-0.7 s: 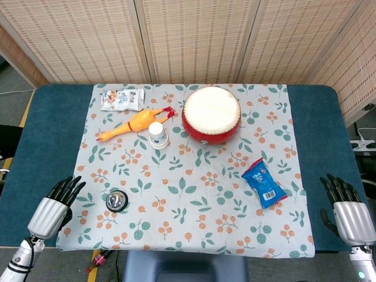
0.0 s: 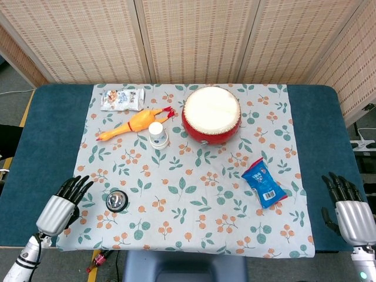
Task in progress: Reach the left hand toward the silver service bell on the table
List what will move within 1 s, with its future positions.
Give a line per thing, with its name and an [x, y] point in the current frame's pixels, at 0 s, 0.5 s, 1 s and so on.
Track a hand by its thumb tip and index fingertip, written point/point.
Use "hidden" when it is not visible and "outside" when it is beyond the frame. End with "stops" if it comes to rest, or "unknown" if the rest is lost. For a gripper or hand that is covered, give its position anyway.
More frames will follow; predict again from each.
left robot hand: [78, 207]/[93, 182] [104, 205]/[120, 183] [118, 207]/[133, 185]

